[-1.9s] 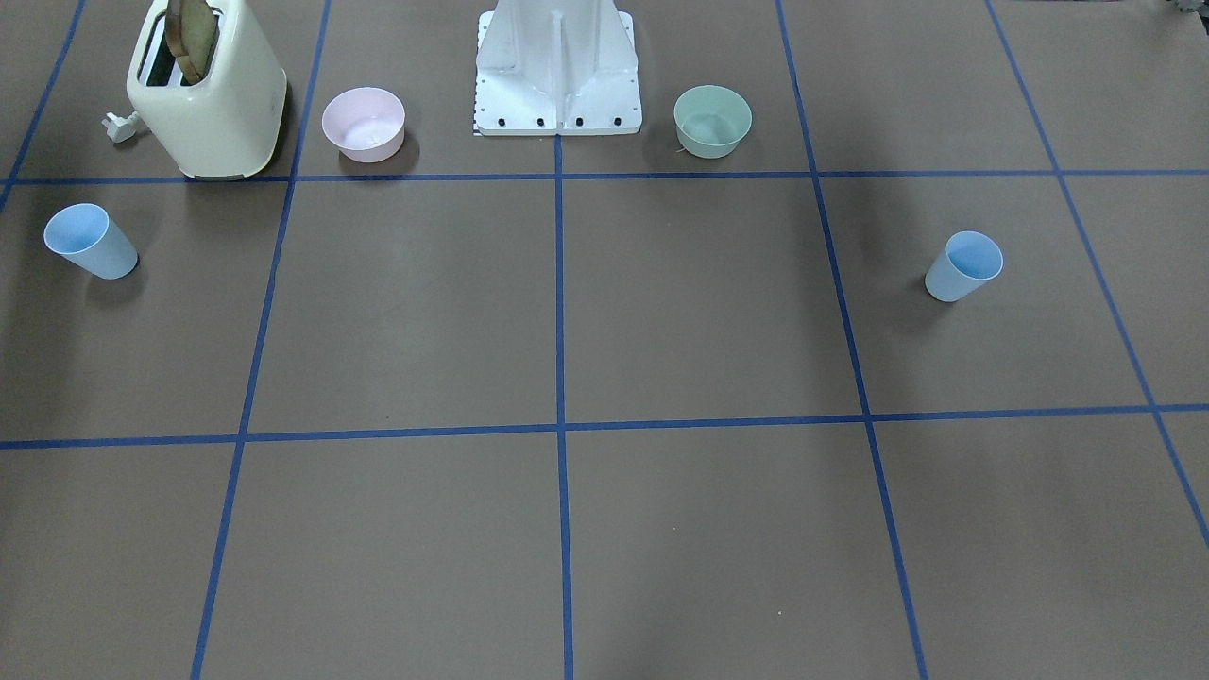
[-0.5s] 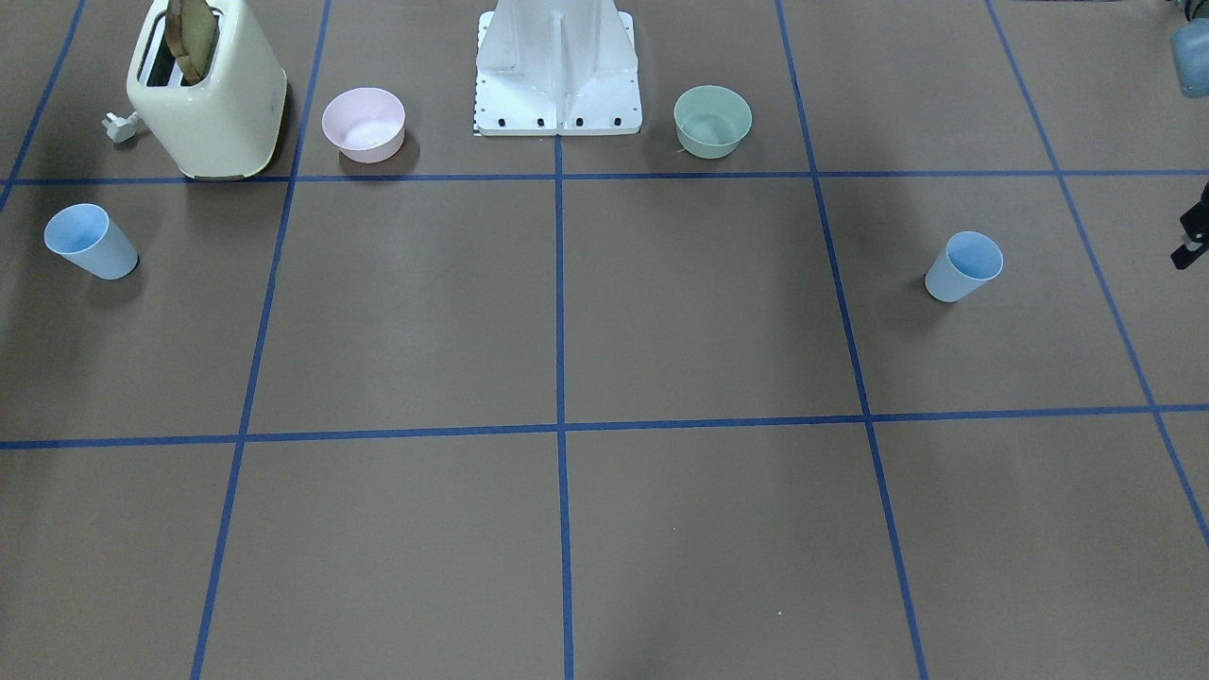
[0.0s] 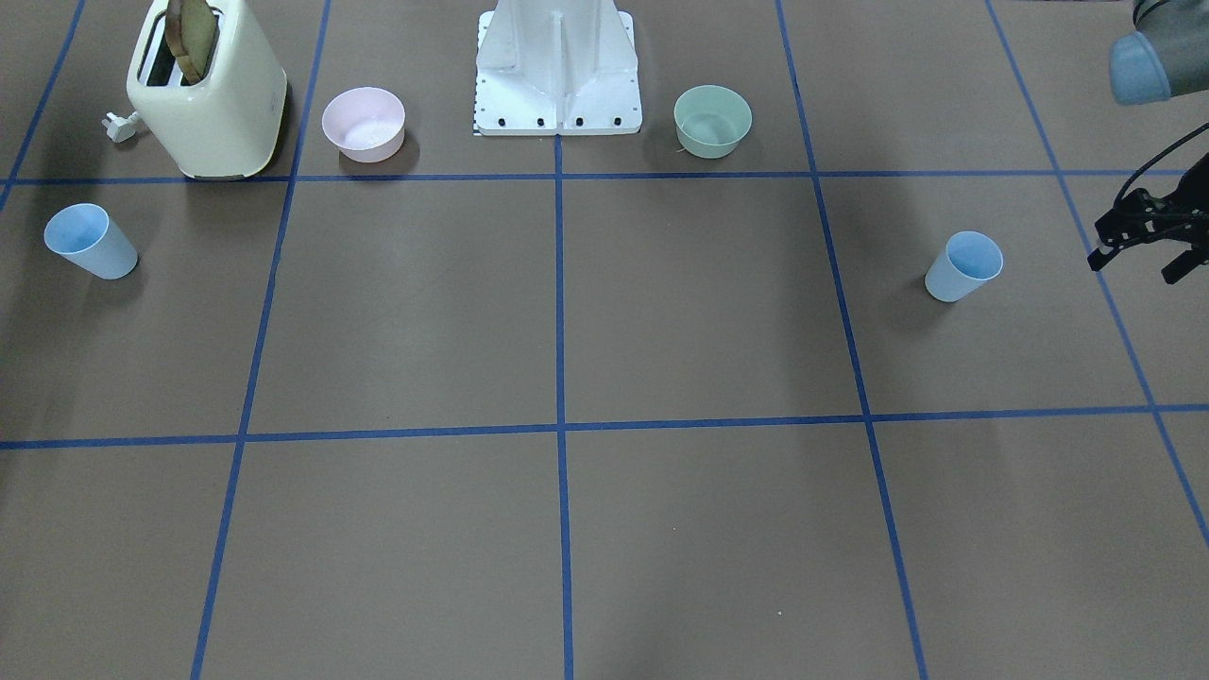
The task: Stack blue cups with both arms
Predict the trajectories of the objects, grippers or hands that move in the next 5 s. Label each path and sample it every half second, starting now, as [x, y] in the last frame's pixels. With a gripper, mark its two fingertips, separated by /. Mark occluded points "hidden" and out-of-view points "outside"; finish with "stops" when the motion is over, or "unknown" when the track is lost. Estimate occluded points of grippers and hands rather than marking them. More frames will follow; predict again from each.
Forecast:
light blue cup: [963, 266] [963, 266] [963, 266] [963, 266] [960, 267] [955, 267] [911, 252] [844, 234] [780, 217] [751, 220] [723, 222]
robot's left gripper: [1165, 279]/[1096, 267] [1103, 271]/[1039, 259] [1057, 273]/[995, 260] [1035, 274]/[974, 259] [1011, 276]/[967, 264] [981, 275]/[979, 275] [943, 262]/[941, 261] [877, 239]/[875, 238] [812, 226]/[810, 226] [781, 226]/[779, 226] [758, 229]/[756, 229]
robot's right gripper: outside outside outside outside outside outside [18, 257]/outside [54, 255]/outside [74, 239]/[12, 248] [80, 224]/[20, 234] [91, 235]/[30, 245]

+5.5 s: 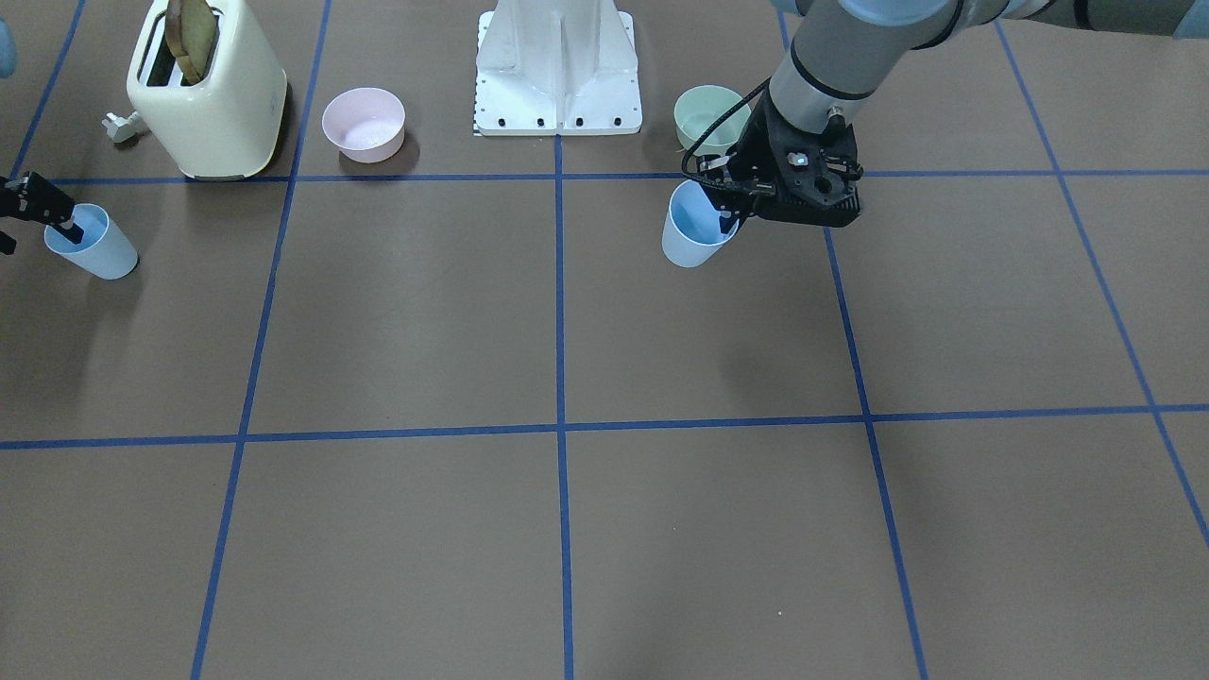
light blue cup: [697, 225] [680, 232] [663, 240] [646, 247] [613, 268] [591, 278] [576, 281] [562, 284] stops
light blue cup: [91, 242] [86, 243] [82, 244] [77, 246] [75, 280] [71, 299] [67, 309] [64, 318] [61, 319] [77, 314] [107, 305]
robot's left gripper: [729, 230]/[727, 230] [724, 232]/[722, 232] [709, 239]/[707, 239] [675, 252]/[672, 252] [641, 276]/[639, 275] [612, 280]/[610, 280] [596, 281]/[594, 281] [593, 288]/[591, 287] [590, 287]/[587, 287] [615, 281]/[555, 273] [697, 289]/[627, 275]
robot's right gripper: [95, 241]/[36, 250] [90, 246]/[61, 250] [81, 249]/[78, 249] [67, 255]/[64, 255] [60, 289]/[57, 290] [51, 312]/[49, 312] [44, 321]/[42, 321] [37, 325]/[34, 325] [34, 325]/[31, 326] [33, 326]/[30, 326] [95, 309]/[92, 309]

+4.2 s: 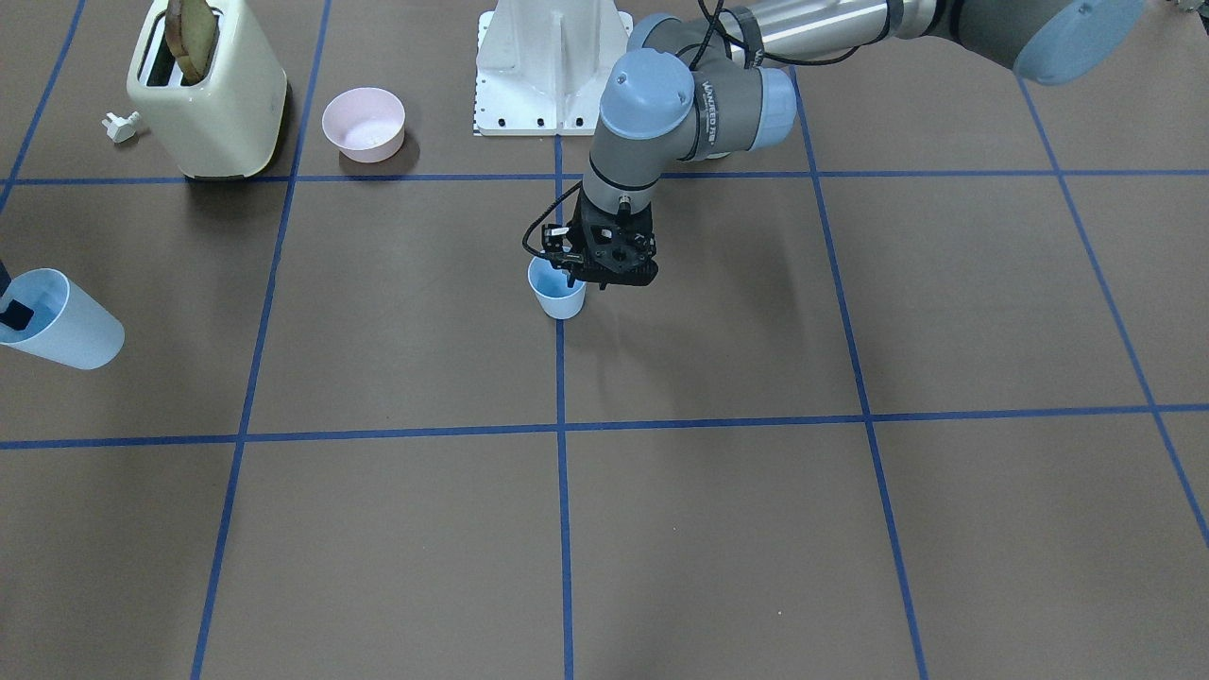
light blue cup: [60, 319] [90, 310] [176, 293] [328, 271] [401, 268] [473, 264] [516, 258] [533, 250] [550, 241] [557, 243] [562, 246]
robot's left gripper: [597, 287]/[576, 285] [639, 280]/[572, 270] [756, 301]/[684, 284] [897, 325]/[823, 302] [1010, 332]/[933, 306] [1074, 332]/[996, 304] [1166, 334]/[1086, 308] outside/[1170, 307] outside/[1183, 306] stops
robot's right gripper: [33, 326]/[30, 326] [44, 321]/[41, 321] [160, 298]/[156, 298] [316, 273]/[312, 272] [409, 257]/[405, 257] [463, 268]/[460, 267] [502, 258]/[499, 257] [525, 244]/[522, 243] [533, 240]/[529, 240] [537, 243]/[534, 242] [546, 247]/[543, 247]

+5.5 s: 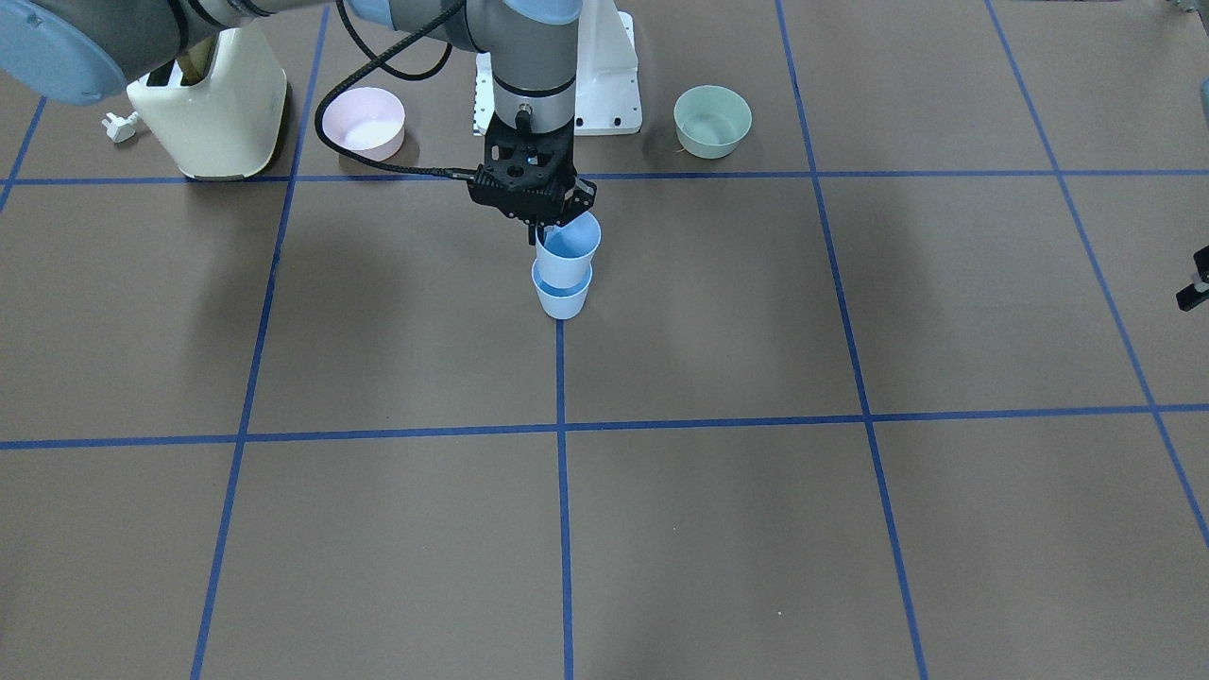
light blue cup: [567, 249] [566, 254] [565, 258] [565, 263] [561, 273] stops
robot's left gripper: outside/[1184, 304] outside/[1184, 304] outside/[1183, 304] outside/[1182, 304] outside/[1182, 304] outside/[1181, 304] outside/[1181, 304] outside/[1192, 304] outside outside outside
robot's right gripper: [548, 251]/[545, 250] [553, 263]/[550, 263] [553, 265]/[550, 265] [547, 266]/[544, 266] [556, 266]/[543, 264] [569, 270]/[504, 263] [432, 322]/[343, 319] [124, 371]/[21, 373] outside outside outside

